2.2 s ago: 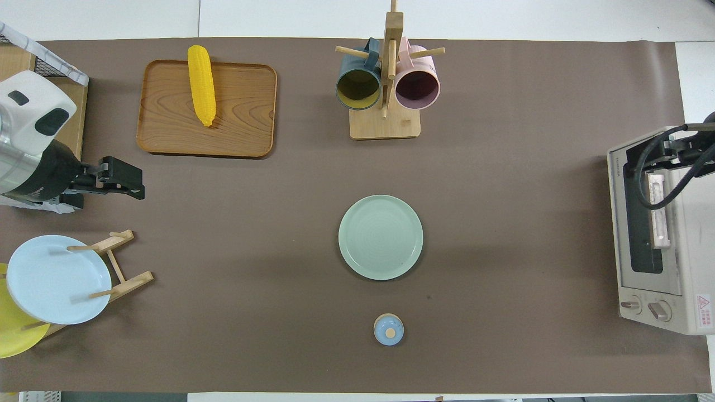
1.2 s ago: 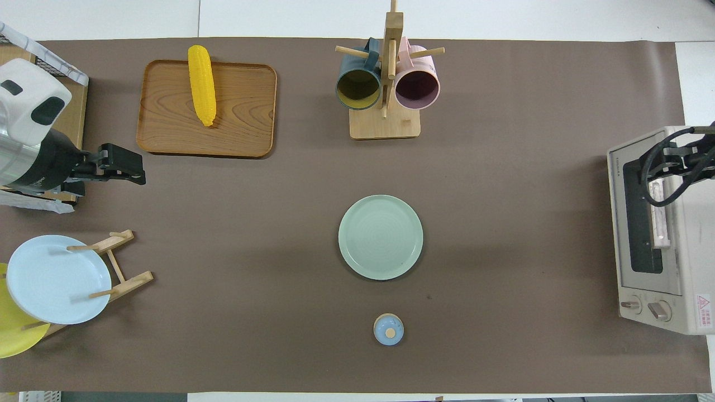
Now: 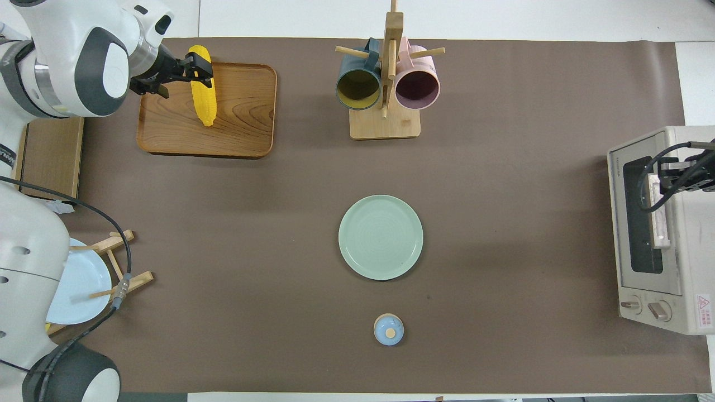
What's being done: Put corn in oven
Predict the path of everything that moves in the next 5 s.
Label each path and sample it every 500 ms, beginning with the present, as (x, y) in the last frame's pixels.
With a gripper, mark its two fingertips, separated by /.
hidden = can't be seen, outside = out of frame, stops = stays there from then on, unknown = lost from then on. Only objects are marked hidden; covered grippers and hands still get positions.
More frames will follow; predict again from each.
yellow corn cob: (202, 86) (202, 86) (202, 86) (198, 83) (185, 82) (214, 117) (309, 190) (376, 237) (385, 244) stops
toaster oven door: (642, 213) (642, 213) (642, 213) (642, 213) (642, 213) (638, 214) (624, 215) (598, 216) (588, 217) (585, 218) (582, 219)
robot's left gripper: (204, 79)/(164, 89) (208, 69)/(171, 78) (215, 72)/(179, 80) (209, 72)/(188, 76) (195, 65)/(174, 70) (195, 91)/(170, 98) (326, 173)/(301, 180) (397, 227)/(373, 231) (394, 229)/(372, 233) (400, 224)/(361, 231) (340, 189)/(296, 203)
robot's right gripper: (667, 187)/(666, 187) (672, 191)/(672, 191) (669, 193)/(669, 193) (666, 202)/(666, 202) (665, 207)/(665, 207) (660, 210)/(660, 210) (622, 209)/(622, 209) (565, 208)/(565, 208) (551, 210)/(551, 210) (547, 211)/(546, 211) (541, 212)/(540, 212)

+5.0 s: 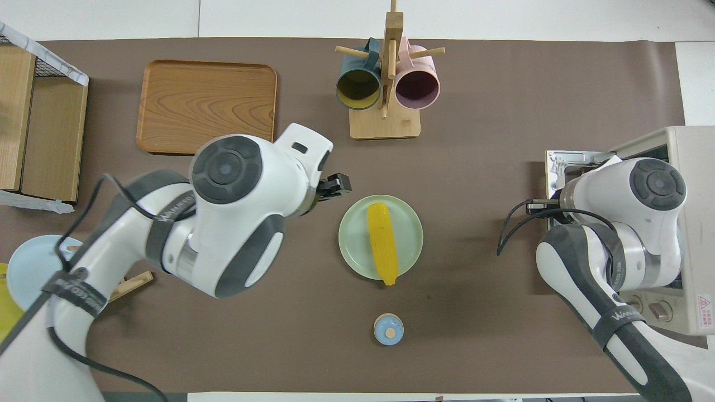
yellow corn cob: (382, 242) (382, 242) (382, 242) (382, 242) (382, 242) (382, 242) (382, 242) (382, 242) (385, 244) (423, 226) (524, 207)
pale green plate: (381, 237) (381, 237) (381, 237) (381, 237) (381, 237) (381, 237) (381, 237) (381, 237) (384, 239) (415, 224) (513, 204)
robot's left gripper: (336, 187)/(292, 201) (206, 174)/(155, 184) (169, 201)/(114, 210) (152, 195)/(96, 206) (150, 181)/(93, 192) (144, 185)/(83, 191) (148, 191)/(87, 196) (141, 187)/(80, 192) (135, 186)/(73, 193) stops
robot's right gripper: (540, 213)/(540, 213) (536, 216)/(535, 216) (522, 221)/(516, 220) (482, 206)/(443, 205) (445, 198)/(398, 198) (354, 221)/(311, 218) (353, 227)/(315, 224) (348, 237)/(335, 236) (347, 241)/(342, 240) (372, 226)/(371, 226) (465, 194)/(464, 194)

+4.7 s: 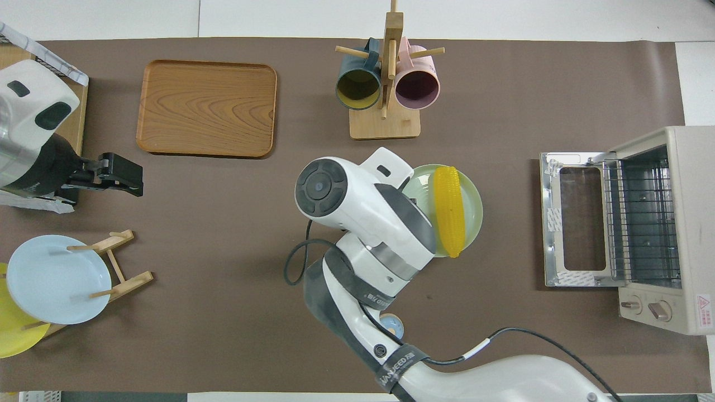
yellow corn cob: (448, 211) (567, 204) (630, 209) hidden hidden hidden hidden (645, 218) stops
pale green plate: (437, 211) (555, 200) (622, 203) hidden hidden hidden (641, 211) stops
robot's right gripper: (392, 214)/(391, 214) (509, 194)/(508, 194) (570, 204)/(569, 204) (594, 212)/(593, 212) (595, 216)/(594, 216) (604, 216)/(586, 219) (592, 202)/(547, 211) (527, 203)/(520, 205) (512, 213)/(512, 213) (521, 213)/(520, 213) (536, 214)/(535, 214)

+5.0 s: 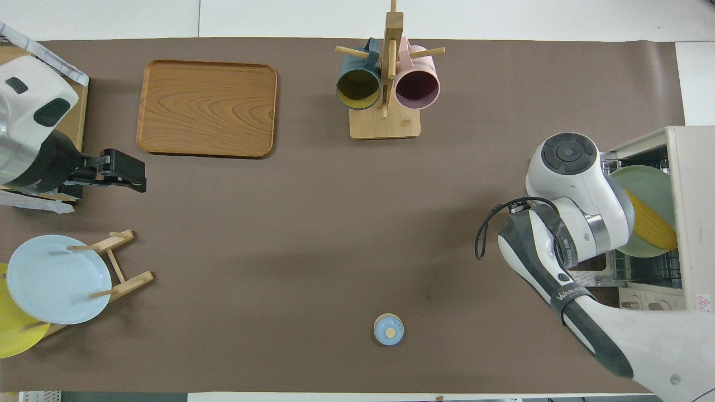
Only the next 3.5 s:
pale green plate: (641, 211) (646, 210) hidden hidden (674, 211) stops
toaster oven door: (582, 219) (591, 217) (622, 215) (641, 213) stops
robot's right gripper: (536, 214)/(536, 215) (547, 213)/(547, 213) (613, 207)/(613, 207) (663, 212)/(663, 212) (669, 208)/(666, 209) (690, 195)/(642, 203) (695, 190)/(635, 200) (692, 186)/(631, 196)

